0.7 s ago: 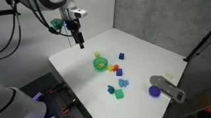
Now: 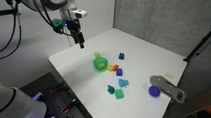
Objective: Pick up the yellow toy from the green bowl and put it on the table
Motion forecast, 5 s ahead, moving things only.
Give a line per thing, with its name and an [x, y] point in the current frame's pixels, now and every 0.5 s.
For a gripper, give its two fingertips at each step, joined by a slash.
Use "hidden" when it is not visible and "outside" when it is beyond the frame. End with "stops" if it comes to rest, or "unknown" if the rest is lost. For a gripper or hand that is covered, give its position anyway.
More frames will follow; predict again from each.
yellow toy duck: [101, 66] [101, 66] [101, 66] [101, 66] [101, 66] [101, 66] [101, 66] [101, 65] [101, 65] [101, 65] [101, 60]
gripper: [82, 48]/[77, 44] [87, 46]/[81, 42] [93, 49]/[86, 44] [97, 53]/[91, 49] [100, 58]/[94, 54] [102, 63]/[96, 59] [103, 66]/[97, 62] [103, 68]/[97, 65] [103, 68]/[98, 66] [101, 67]/[99, 65] [103, 61]/[100, 58]

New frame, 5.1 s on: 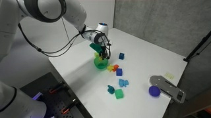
yellow toy duck: [102, 59] [107, 61] [114, 68] [117, 70] [118, 70] [120, 69] [122, 67] [125, 66] [127, 68] stops
gripper: [103, 60]/[100, 57] [108, 62]/[106, 60] [115, 70]/[113, 67] [118, 72]/[115, 69] [120, 73]/[118, 69] [120, 71]/[117, 68] [120, 71]/[117, 66] [120, 67]/[116, 61] [113, 60]/[108, 55] [105, 57]/[99, 52] [99, 53]/[93, 48]

